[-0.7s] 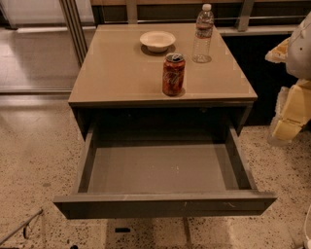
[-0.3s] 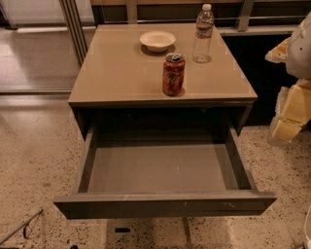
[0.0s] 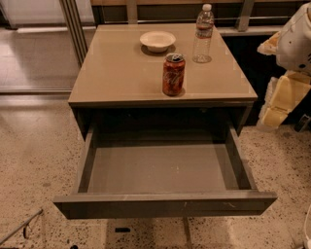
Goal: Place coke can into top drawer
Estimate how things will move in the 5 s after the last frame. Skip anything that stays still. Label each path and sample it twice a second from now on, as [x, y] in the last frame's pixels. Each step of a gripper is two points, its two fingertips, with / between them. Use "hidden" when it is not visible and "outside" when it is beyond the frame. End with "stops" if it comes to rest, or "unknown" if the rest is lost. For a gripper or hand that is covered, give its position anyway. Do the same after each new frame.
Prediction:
white robot gripper with yellow fingers: [263, 127]/[259, 50] [243, 111]/[245, 43] [222, 97]/[231, 39] [201, 88]/[214, 39] [184, 88]/[197, 41] [176, 90]/[188, 44] [172, 91]/[184, 46] [169, 92]/[181, 49] [167, 87]/[178, 55] [166, 82]/[175, 60] [166, 84]/[173, 60]

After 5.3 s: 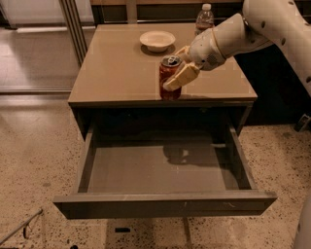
red coke can: [171, 78] [170, 79] [172, 89] [174, 105] [177, 120] [180, 130] [184, 141] [184, 146] [185, 151] stops
white robot gripper with yellow fingers: [166, 87]/[172, 59] [166, 88]/[171, 59] [168, 99]/[172, 69] [171, 114]/[173, 85] [173, 129]/[175, 101] [177, 140]/[178, 114] [180, 151]/[182, 127] [181, 155]/[183, 132] [181, 160]/[184, 137] [181, 161]/[184, 138] [181, 162]/[185, 140]

